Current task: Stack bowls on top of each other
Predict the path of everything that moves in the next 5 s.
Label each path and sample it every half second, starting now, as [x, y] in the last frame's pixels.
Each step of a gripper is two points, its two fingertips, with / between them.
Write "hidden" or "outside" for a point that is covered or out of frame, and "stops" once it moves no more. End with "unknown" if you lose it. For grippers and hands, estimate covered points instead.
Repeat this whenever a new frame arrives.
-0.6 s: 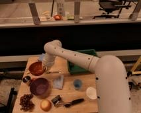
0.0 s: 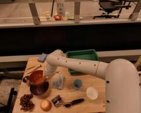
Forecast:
red bowl: [37, 78] [38, 80] [38, 83] [40, 85] [43, 86] [45, 87] [45, 86] stops
purple bowl: [39, 87] [39, 87] [39, 87] [41, 86] [44, 86] [45, 86] stops
robot's right gripper: [46, 79]/[45, 79] [46, 84]/[45, 83] [50, 85]/[41, 84] [53, 85]/[38, 82] [53, 85]/[38, 82] [54, 84]/[38, 82] [53, 83]/[37, 80] [54, 82]/[38, 79] [55, 81]/[39, 79] stops

